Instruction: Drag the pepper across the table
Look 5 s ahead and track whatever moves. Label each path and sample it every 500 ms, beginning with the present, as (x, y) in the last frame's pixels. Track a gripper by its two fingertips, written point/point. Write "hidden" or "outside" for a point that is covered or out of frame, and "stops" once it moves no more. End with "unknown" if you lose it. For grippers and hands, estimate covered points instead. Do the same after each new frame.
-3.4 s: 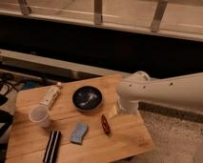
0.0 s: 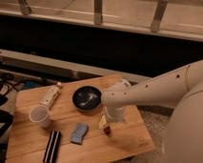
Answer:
robot's right gripper: (102, 129)/(124, 122) (101, 126)/(122, 119) (100, 121)/(119, 115) (97, 123)/(116, 117) (97, 124)/(116, 118) (96, 125)/(115, 119) (96, 126)/(115, 119) (96, 126)/(115, 119) (95, 127)/(114, 120) (96, 128)/(114, 121) (99, 128)/(111, 124)

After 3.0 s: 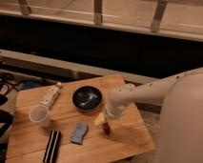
robot's right gripper: (96, 126)/(115, 119) (96, 126)/(115, 119) (95, 127)/(114, 120) (96, 128)/(114, 121) (99, 128)/(111, 124) (104, 126)/(106, 126) (104, 126)/(106, 126) (104, 126)/(106, 125) (101, 126)/(110, 123) (97, 127)/(114, 121) (96, 129)/(113, 122)

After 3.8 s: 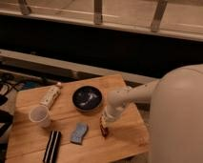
robot's right gripper: (102, 127)/(108, 125) (97, 127)/(113, 121) (96, 128)/(113, 121) (95, 130)/(112, 123) (95, 130)/(111, 123) (100, 128)/(107, 126) (103, 127)/(104, 127) stops

